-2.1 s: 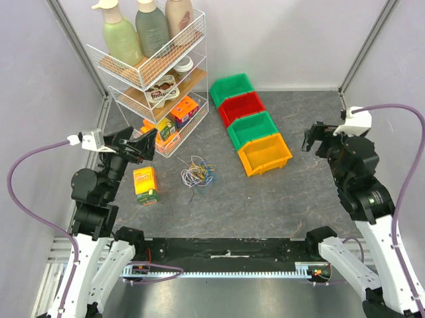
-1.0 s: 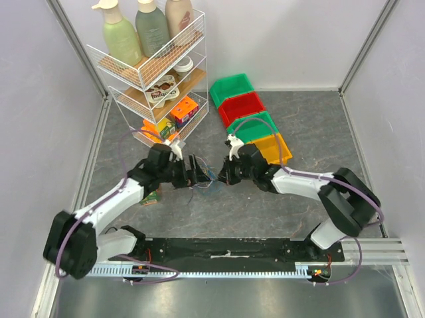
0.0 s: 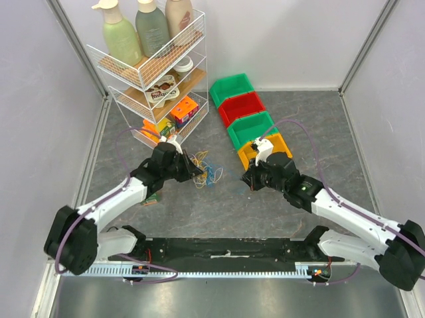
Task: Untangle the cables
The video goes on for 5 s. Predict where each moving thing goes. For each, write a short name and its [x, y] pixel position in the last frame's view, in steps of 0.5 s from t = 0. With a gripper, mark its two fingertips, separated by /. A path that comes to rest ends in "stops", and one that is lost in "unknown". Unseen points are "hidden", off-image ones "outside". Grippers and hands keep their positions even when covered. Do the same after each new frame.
blue cable: [216, 179] [232, 162] [265, 148] [296, 131] [294, 127] [286, 127] [286, 99] [286, 105] [276, 140] [271, 151] [265, 158]
blue cable: [210, 176] [202, 173] [204, 175] [205, 175] [203, 177] [201, 179] [201, 179] [202, 179] [203, 180] [204, 182] [207, 186]
yellow cable: [201, 168] [192, 166] [191, 169] [190, 172] [189, 172] [188, 173] [189, 173] [190, 173] [190, 174] [191, 175] [195, 177]
yellow cable: [201, 172] [192, 171] [192, 174] [191, 176] [189, 177] [188, 178] [189, 178] [190, 178] [190, 179] [191, 180] [195, 182]
white cable: [205, 174] [196, 178] [194, 180] [193, 182] [191, 182] [190, 182] [190, 182] [190, 182] [191, 182] [192, 183] [194, 186]
robot's left gripper: [202, 172]/[202, 172] [190, 170]/[190, 170] [187, 177]/[187, 177] [184, 178]/[185, 178] [182, 179]/[182, 179] [183, 181]/[183, 181] [185, 181]/[185, 181] [186, 180]/[186, 180] [186, 181]/[186, 181] [187, 182]/[187, 182] [191, 184]/[191, 184]
robot's right gripper: [241, 177]/[241, 177] [275, 163]/[275, 163] [341, 119]/[341, 119] [355, 102]/[355, 102] outside [328, 96]/[328, 96] [303, 67]/[303, 67] [305, 65]/[305, 65] [291, 113]/[291, 113] [280, 137]/[280, 137] [267, 144]/[267, 144]

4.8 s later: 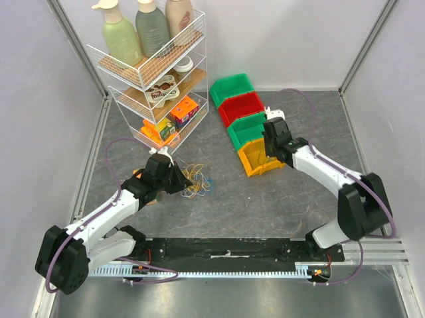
blue cable: [207, 185] [209, 187] [211, 189] [211, 188] [209, 187] [210, 189] [216, 192] stops
yellow cable: [194, 176] [196, 178] [199, 179] [200, 174] [202, 165] [227, 123] [245, 133] [232, 154] [221, 169] [221, 170] [220, 172]
robot's left gripper: [190, 184]/[190, 184] [193, 185]/[193, 185] [194, 187]/[195, 187] [193, 186]/[196, 185] [191, 187]/[202, 183] [196, 188]/[196, 188] [192, 187]/[196, 186] [191, 168]/[201, 169] [207, 170]/[213, 172] [212, 172]/[216, 172] [215, 171]/[215, 171]
robot's right gripper: [272, 149]/[272, 149] [252, 148]/[270, 143] [208, 181]/[215, 176] [211, 171]/[211, 171] [210, 165]/[210, 165] [253, 113]/[253, 113] [256, 132]/[256, 132] [234, 162]/[234, 162] [228, 166]/[228, 166] [227, 166]/[227, 166] [225, 170]/[225, 170]

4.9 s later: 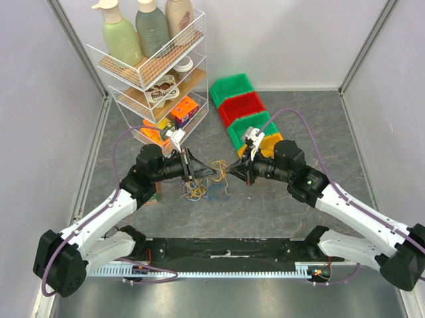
yellow cable: [220, 172] [219, 173] [218, 174] [219, 173] [234, 167] [242, 165] [236, 166] [233, 138] [237, 137] [244, 136] [245, 132]
robot's left gripper: [215, 172]/[215, 172] [214, 170]/[214, 170] [214, 170]/[214, 170] [213, 172]/[213, 172] [193, 170]/[193, 170] [160, 162]/[160, 162] [121, 163]/[121, 163] [132, 155]/[132, 155] [207, 152]/[207, 152] [222, 138]/[222, 138] [233, 126]/[233, 126]
robot's right gripper: [226, 170]/[226, 170] [227, 183]/[233, 177] [225, 185]/[232, 177] [226, 178]/[226, 178] [286, 158]/[286, 158] [314, 161]/[314, 161] [329, 164]/[329, 164] [313, 159]/[313, 159] [262, 139]/[262, 139] [269, 126]/[269, 126] [264, 130]/[264, 130]

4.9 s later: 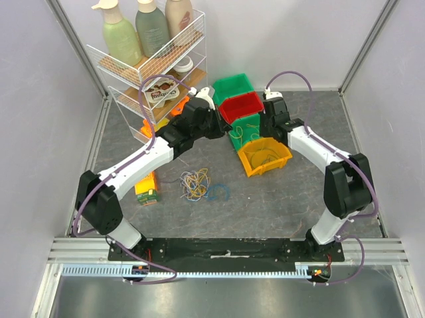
yellow cable: [245, 133] [249, 124] [252, 127] [253, 129] [251, 130] [249, 130] [247, 130] [248, 130] [249, 130] [250, 130] [253, 129]
robot's left gripper: [232, 128]/[232, 128] [241, 108]/[241, 108] [244, 121]/[244, 121] [251, 130]/[256, 130] [219, 136]/[237, 136] [189, 170]/[205, 169] [184, 190]/[201, 190] [186, 191]/[202, 191] [186, 191]/[202, 191] [185, 191]/[202, 191] [183, 191]/[199, 187]
robot's right gripper: [265, 130]/[265, 130] [262, 128]/[262, 128] [264, 120]/[278, 120] [288, 117]/[306, 118] [250, 162]/[265, 158] [236, 149]/[250, 147] [231, 132]/[241, 127] [233, 132]/[236, 130] [236, 127]/[236, 127] [247, 128]/[251, 127] [220, 154]/[232, 148]

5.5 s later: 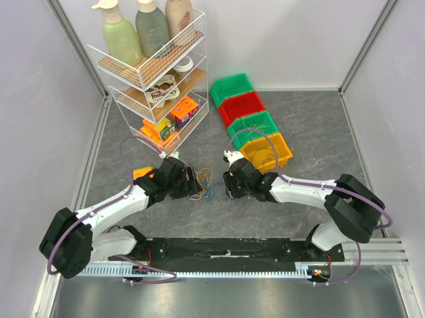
blue cable: [216, 192] [214, 193] [211, 194] [217, 189] [232, 180] [279, 172] [329, 161] [320, 152] [286, 145] [267, 124] [267, 103]
yellow cable: [199, 184] [197, 183] [196, 184] [189, 184] [180, 179] [177, 178] [176, 180] [173, 187] [170, 192] stops
white cable: [195, 185] [193, 184] [192, 184] [187, 184] stops
robot's left gripper: [186, 193]/[200, 189] [186, 188]/[188, 187] [185, 188]/[185, 188] [184, 190]/[184, 190] [165, 182]/[165, 182] [164, 181]/[164, 181] [161, 185]/[161, 185] [163, 186]/[174, 181] [167, 174]/[183, 171] [180, 166]/[197, 166] [181, 164]/[198, 163]
robot's right gripper: [227, 192]/[234, 189] [243, 178]/[243, 178] [225, 193]/[236, 188] [230, 192]/[230, 192] [280, 164]/[280, 164] [319, 155]/[319, 155] [352, 152]/[352, 152] [337, 144]/[337, 144] [284, 129]/[284, 129] [269, 105]/[269, 105] [281, 66]/[281, 66]

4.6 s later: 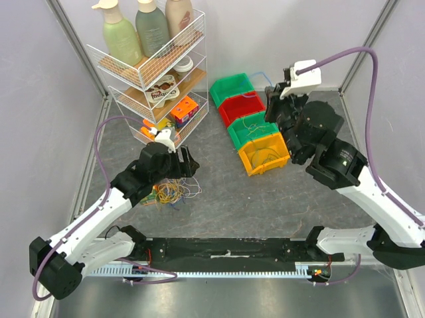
blue cable: [262, 106] [270, 102] [279, 98] [285, 74] [277, 94] [264, 141] [261, 151] [260, 154] stops
robot's left gripper: [181, 165]/[197, 165] [182, 164]/[198, 164] [182, 164]/[198, 164] [183, 158]/[200, 159] [183, 158]/[199, 159] [183, 158]/[199, 159] [194, 151]/[209, 154] [193, 148]/[209, 151] [189, 148]/[205, 151] stops
robot's right gripper: [268, 86]/[268, 86] [288, 73]/[288, 73] [294, 74]/[294, 74] [302, 46]/[302, 46] [296, 71]/[296, 71] [282, 125]/[282, 125] [268, 150]/[268, 150] [259, 133]/[270, 131] [259, 137]/[267, 135] [266, 141]/[268, 140] [271, 145]/[271, 145]

